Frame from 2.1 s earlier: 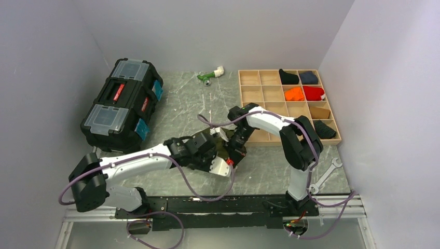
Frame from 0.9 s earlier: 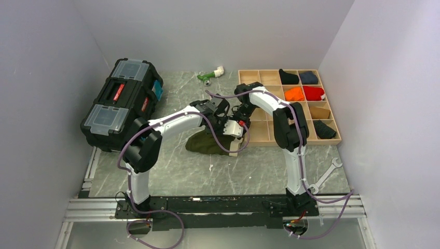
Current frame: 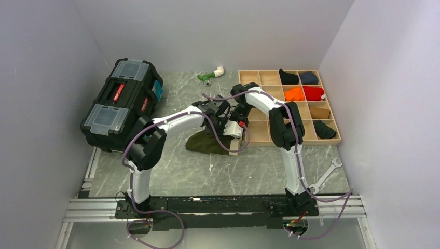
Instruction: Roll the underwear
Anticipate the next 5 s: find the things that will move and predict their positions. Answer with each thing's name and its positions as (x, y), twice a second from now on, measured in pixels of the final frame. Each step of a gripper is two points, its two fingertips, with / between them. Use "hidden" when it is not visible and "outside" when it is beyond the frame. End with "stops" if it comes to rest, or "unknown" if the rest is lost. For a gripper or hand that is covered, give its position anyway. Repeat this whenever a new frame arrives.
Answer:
robot's left gripper: (216, 132)/(216, 132) (216, 131)/(216, 131) (216, 131)/(216, 131) (216, 131)/(216, 131) (216, 130)/(216, 130) (216, 130)/(216, 130) (216, 130)/(216, 130) (219, 128)/(219, 128) (219, 127)/(219, 129) (217, 125)/(216, 133) (215, 113)/(216, 132)
robot's right gripper: (238, 138)/(238, 138) (237, 138)/(238, 137) (237, 138)/(237, 135) (237, 137)/(238, 134) (239, 135)/(240, 132) (239, 134)/(240, 131) (238, 134)/(240, 130) (238, 132)/(240, 127) (237, 132)/(239, 128) (238, 131)/(240, 127) (234, 133)/(236, 130)

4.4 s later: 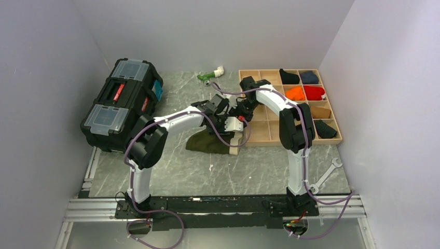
robot's left gripper: (217, 126)/(217, 133) (215, 113)/(217, 131) (208, 112)/(212, 131) (205, 118)/(209, 137) (212, 124)/(214, 143) (235, 138)/(233, 157) (239, 135)/(238, 154) (238, 139)/(236, 158) (237, 144)/(234, 162) (238, 148)/(234, 165) (236, 152)/(232, 170)
robot's right gripper: (237, 131)/(240, 127) (235, 133)/(236, 130) (235, 133)/(236, 131) (236, 138)/(237, 136) stops

